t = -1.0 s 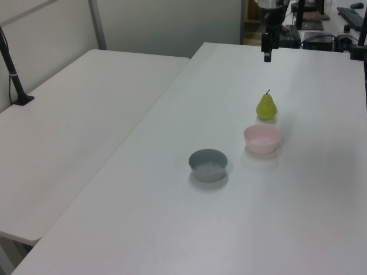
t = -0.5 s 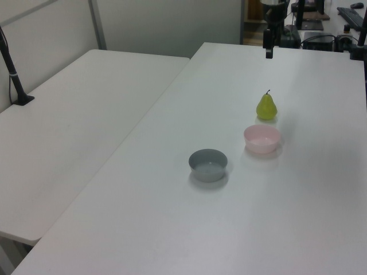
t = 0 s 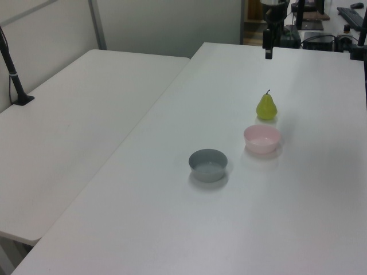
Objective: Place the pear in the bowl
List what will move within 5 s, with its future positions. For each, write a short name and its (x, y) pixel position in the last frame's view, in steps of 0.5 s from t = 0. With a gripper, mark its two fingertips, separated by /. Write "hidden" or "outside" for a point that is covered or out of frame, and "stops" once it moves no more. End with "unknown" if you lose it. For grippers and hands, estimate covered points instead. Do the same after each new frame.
green pear: (267, 108) (267, 108) (267, 108) (267, 108) (267, 108) (268, 88) (270, 73) (263, 87) (260, 102) (264, 121) (264, 129)
gripper: (278, 46)/(270, 57) (278, 61)/(274, 72) (275, 82)/(273, 94) (269, 101)/(268, 113) (269, 103)/(268, 114) (269, 86)/(269, 96) (273, 68)/(272, 79) (261, 85)/(262, 97) (260, 97)/(262, 109) (264, 116)/(267, 128) (264, 123)/(267, 136)

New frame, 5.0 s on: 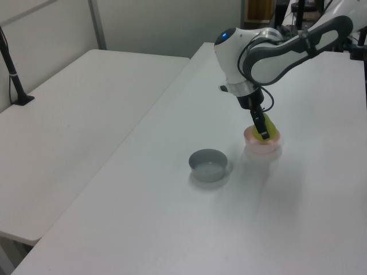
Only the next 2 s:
green pear: (264, 128) (265, 136) stops
gripper: (264, 123)/(267, 136) (263, 121)/(267, 136) (259, 106)/(262, 121) (265, 66)/(265, 79) (276, 51)/(269, 62)

